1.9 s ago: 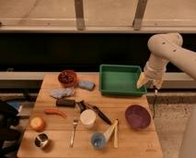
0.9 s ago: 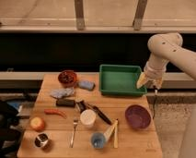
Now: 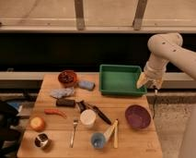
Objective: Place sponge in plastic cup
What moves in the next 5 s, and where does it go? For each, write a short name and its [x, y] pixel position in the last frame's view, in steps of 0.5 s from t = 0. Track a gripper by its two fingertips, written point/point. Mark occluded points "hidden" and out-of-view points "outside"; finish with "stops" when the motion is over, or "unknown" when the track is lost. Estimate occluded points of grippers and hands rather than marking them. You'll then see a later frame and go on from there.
robot's right gripper: [140, 87]/[160, 87] [135, 82]/[154, 82] [114, 79]/[131, 74] [92, 81]/[105, 71] [88, 82]/[101, 71] [86, 82]/[98, 70] [77, 83]/[87, 71] [79, 85]/[87, 73] [78, 81]/[85, 70] [78, 81]/[86, 70] [79, 83]/[87, 72]

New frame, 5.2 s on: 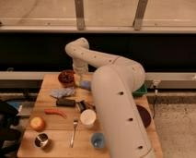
robot's right gripper: [79, 84]/[88, 74] [80, 83]/[88, 73] [80, 84]/[89, 75] [82, 86]/[91, 76] [82, 86]/[90, 77] [80, 85]/[88, 76] [79, 87]/[87, 78] [80, 87]/[88, 79] [80, 87]/[88, 78] [80, 86]/[88, 78] [83, 84]/[86, 81]

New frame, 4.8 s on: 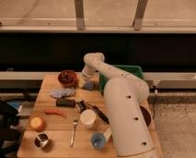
blue sponge: [87, 85] [89, 85] [93, 83] [96, 82] [101, 82] [103, 85] [106, 93] [109, 107] [111, 116] [111, 117] [111, 119]
robot's right gripper: [82, 85]/[86, 80] [85, 82]/[86, 81] [84, 76]/[85, 75] [90, 75]/[91, 75] [98, 77]/[98, 77] [98, 80]/[99, 79] [101, 88]/[102, 87] [105, 101]/[106, 101] [108, 111]/[109, 110] stops

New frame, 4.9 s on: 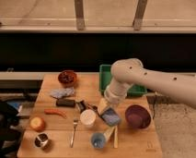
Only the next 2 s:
blue sponge: [111, 117] [112, 125] [112, 132] [104, 138] [99, 142]
robot's right gripper: [108, 111]/[109, 110] [109, 117]/[110, 117] [109, 123]/[110, 123] [102, 129]/[103, 128] [92, 136]/[100, 133]

